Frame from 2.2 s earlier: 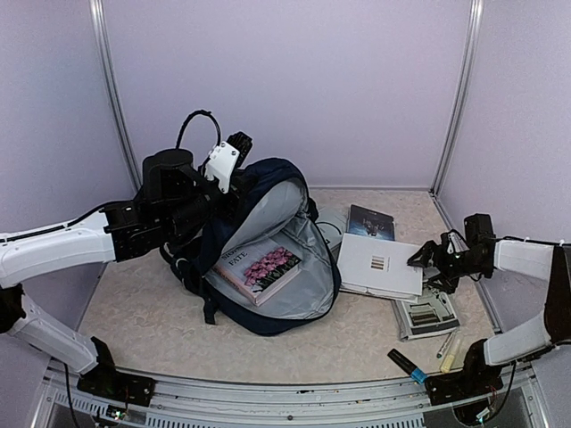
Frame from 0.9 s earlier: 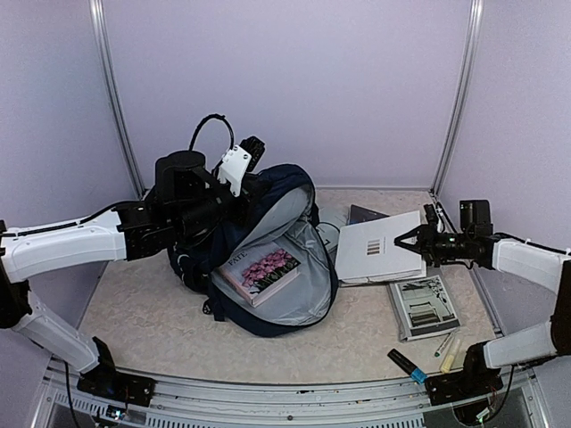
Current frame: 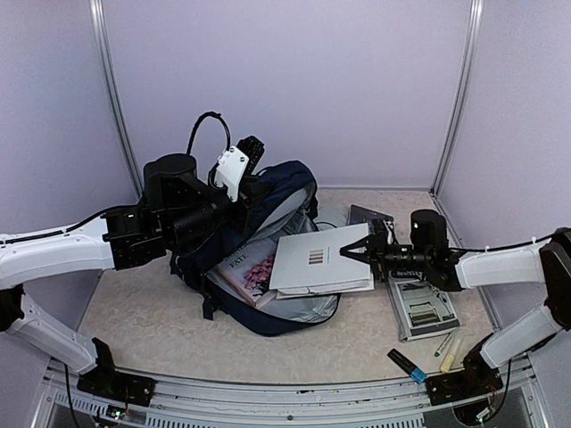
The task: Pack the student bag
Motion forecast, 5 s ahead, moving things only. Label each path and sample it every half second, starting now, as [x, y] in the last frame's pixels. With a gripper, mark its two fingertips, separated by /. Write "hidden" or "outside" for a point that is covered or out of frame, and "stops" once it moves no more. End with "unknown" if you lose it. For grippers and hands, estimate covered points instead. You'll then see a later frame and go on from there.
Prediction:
navy backpack: [257, 251] [271, 257] [268, 252] [268, 251] [267, 252] [267, 252] [267, 255] [269, 257] [270, 263] stops
pink flower book: [257, 270] [272, 281] [270, 280] [276, 282] [277, 282] [278, 282] [278, 283] [280, 286] [283, 291] stops
white book: [322, 260] [288, 249] [266, 251] [275, 271] [274, 272] [270, 274] [269, 275] [272, 278] [277, 282] stops
dark blue book: [370, 236] [370, 236] [370, 236] [370, 236] [370, 236] [370, 236] [370, 236] [369, 235] [353, 228] [359, 224] [359, 224]
robot's left gripper: [269, 182]/[272, 184] [283, 191]/[286, 194] [264, 174]/[268, 176] [254, 171]/[258, 173] [255, 172]/[259, 174] [254, 174]/[257, 176] [245, 180]/[248, 182] [262, 183]/[265, 185] [276, 194]/[279, 196] [268, 189]/[271, 191] [274, 193]/[277, 195]
robot's right gripper: [341, 253]/[344, 262] [303, 241]/[307, 251] [270, 245]/[290, 263] [296, 249]/[327, 250] [294, 274]/[318, 277] [292, 256]/[316, 257] [382, 230]/[403, 245] [375, 236]/[393, 251] [355, 230]/[368, 245] [375, 201]/[396, 214] [372, 219]/[393, 232]

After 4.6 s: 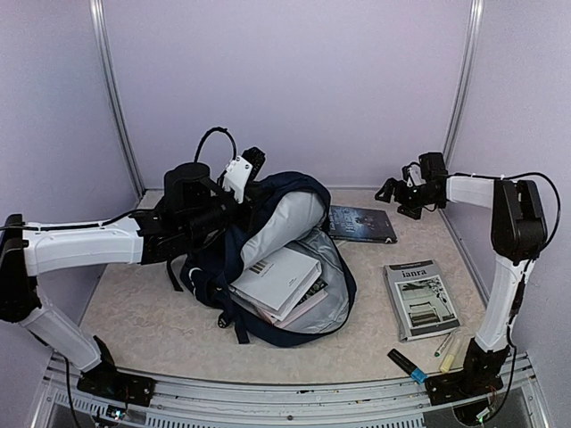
white book: [275, 281] [278, 283] [280, 284] [280, 284] [279, 283] [277, 282] [278, 283] [284, 287] [287, 286] [285, 283] [281, 278]
dark blue book: [360, 224] [359, 224] [349, 219] [343, 215] [349, 213] [362, 218] [370, 245] [370, 254] [369, 252] [385, 226] [394, 202]
robot's left gripper: [268, 188]/[270, 190] [275, 194]/[278, 196] [283, 198]/[286, 201] [283, 198]/[286, 201] [277, 194]/[279, 196] [271, 187]/[274, 189] [277, 190]/[279, 192] [305, 215]/[307, 217] [313, 218]/[315, 221] [303, 206]/[305, 208] [276, 180]/[279, 183]
robot's right gripper: [376, 198]/[397, 211] [370, 220]/[390, 233] [363, 214]/[370, 232] [358, 221]/[361, 228] [366, 230]/[368, 233] [393, 213]/[395, 216] [399, 254]/[400, 258] [391, 267]/[395, 276] [376, 262]/[380, 272] [390, 247]/[392, 252] [421, 208]/[423, 212]

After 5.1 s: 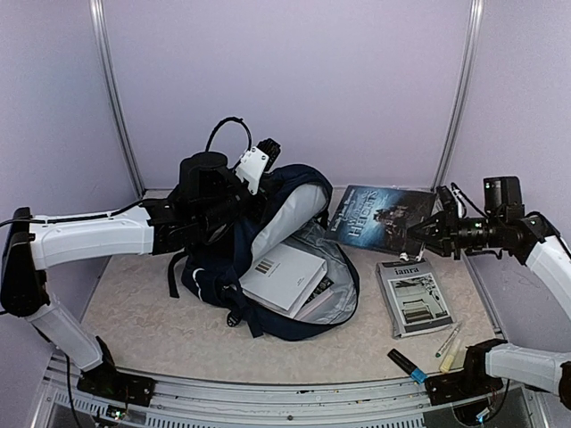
pink flower book: [288, 286] [287, 286] [286, 286] [286, 284] [286, 284] [286, 284] [285, 285] [281, 285] [278, 285] stops
white book: [281, 278] [278, 279] [276, 279] [272, 277] [270, 276] [271, 277] [270, 278] [268, 279] stops
dark blue book: [380, 220] [333, 240] [292, 251] [275, 249] [286, 255] [288, 257] [287, 258] [286, 257] stops
gray ianra magazine: [415, 297] [415, 297] [415, 297] [415, 297] [415, 297] [414, 297] [404, 295] [386, 292] [367, 288] [363, 282] [380, 262]
robot's left gripper: [276, 180]/[279, 182] [281, 182]/[284, 185] [292, 186]/[296, 189] [280, 175]/[284, 178] [263, 174]/[266, 176] [266, 177]/[269, 180] [272, 181]/[275, 184] [272, 184]/[275, 187] [278, 191]/[281, 194] [280, 196]/[283, 199] [280, 197]/[283, 200]
robot's right gripper: [408, 233]/[410, 237] [355, 275]/[357, 279] [307, 260]/[310, 263] [279, 253]/[301, 262] [353, 227]/[385, 233] [421, 278]/[448, 294] [394, 277]/[414, 287] [385, 273]/[408, 284] [380, 284]/[387, 288] [383, 277]/[383, 277] [409, 246]/[409, 246]

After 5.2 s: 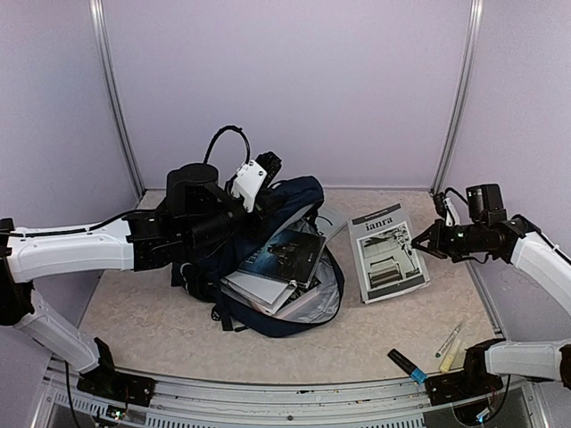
dark blue book: [282, 257] [277, 256] [272, 256] [272, 260] [271, 259] [271, 259] [272, 261] stops
gray ianra magazine: [388, 253] [370, 270] [315, 270] [293, 254] [293, 259] [292, 259] [288, 256] [283, 253] [277, 249] [271, 246] [268, 253]
robot's left gripper: [280, 195]/[283, 198] [277, 188]/[280, 191] [281, 192]/[284, 195] [292, 204]/[294, 208] [282, 193]/[285, 197] [280, 191]/[283, 194] [290, 204]/[292, 208] [301, 219]/[303, 224] [296, 201]/[298, 206] [280, 186]/[284, 190] [249, 176]/[252, 178]
robot's right gripper: [413, 242]/[413, 242] [404, 250]/[404, 250] [340, 251]/[340, 251] [303, 230]/[305, 231] [316, 208]/[331, 211] [338, 291]/[355, 299] [319, 267]/[328, 272] [306, 258]/[314, 263] [301, 255]/[310, 262] [278, 235]/[289, 244] [268, 232]/[294, 244]

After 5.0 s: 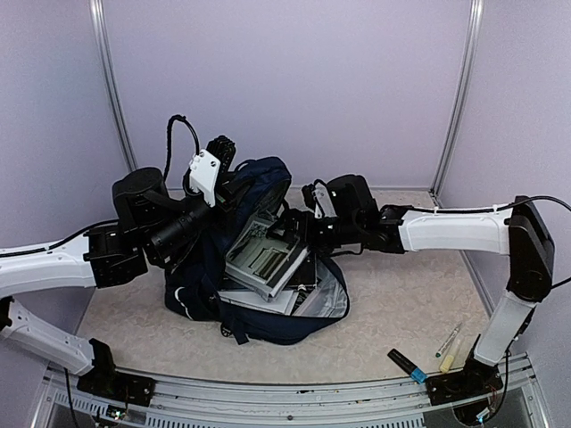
gray ianra magazine: [268, 253] [264, 265] [257, 266] [257, 267] [259, 273] [260, 274] stops
robot's left gripper: [247, 175]/[251, 178] [243, 175]/[246, 177] [228, 174]/[232, 176] [229, 174]/[232, 176] [235, 184]/[238, 185] [238, 188]/[241, 189] [237, 187]/[240, 188] [237, 186]/[240, 188] [239, 188]/[242, 190] [246, 189]/[249, 191] [249, 192]/[252, 193]
robot's right gripper: [269, 232]/[296, 242] [330, 190]/[352, 203] [341, 224]/[361, 235] [335, 206]/[349, 216] [333, 213]/[342, 217] [330, 220]/[340, 220] [340, 228]/[341, 228] [346, 250]/[351, 251] [336, 218]/[345, 224] [333, 221]/[341, 227] [335, 228]/[336, 229]

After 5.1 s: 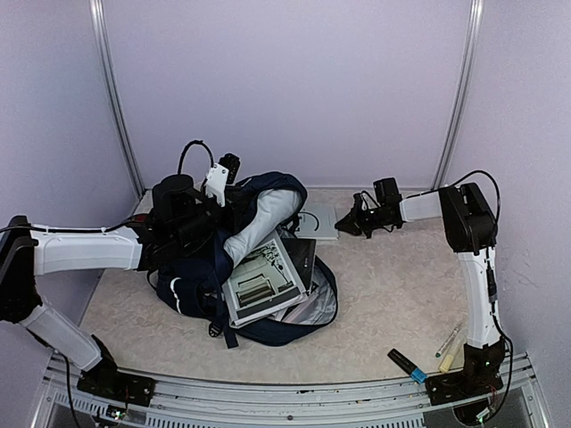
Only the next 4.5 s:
navy backpack: [247, 262] [246, 261] [245, 260] [244, 258] [246, 261] [244, 261] [227, 254] [216, 251] [207, 248] [206, 251]
pink flower book: [263, 290] [263, 290] [263, 290] [263, 290] [263, 290] hidden hidden hidden [232, 281] [234, 282]
white book: [255, 289] [255, 289] [255, 288] [255, 288] [255, 288] hidden hidden [222, 282] [216, 279] [216, 278]
dark blue book: [271, 261] [271, 260] [271, 260] [271, 260] [272, 261] [273, 263] [259, 265] [243, 264] [234, 261] [232, 260]
gray ianra magazine: [261, 277] [260, 277] [260, 276] [260, 275] [261, 276] [260, 278] [244, 281] [226, 279] [220, 275] [219, 275]
pale gray book with G logo: [309, 222] [314, 229] [315, 230] [315, 230] [315, 232] [314, 241] [317, 245] stops
robot's left gripper: [250, 192]/[253, 194] [244, 192]/[247, 193] [240, 189]/[243, 190] [228, 185]/[231, 186] [240, 191]/[242, 192] [243, 193]/[246, 195] [190, 174]/[193, 175] [167, 170]/[171, 171] [161, 167]/[165, 169] [191, 141]/[221, 157]
robot's right gripper: [336, 228]/[336, 228] [346, 247]/[346, 247] [367, 242]/[370, 244] [338, 198]/[350, 206] [325, 209]/[336, 215] [329, 243]/[341, 242] [348, 273]/[362, 270] [311, 236]/[339, 230] [320, 250]/[343, 245] [345, 279]/[373, 273]

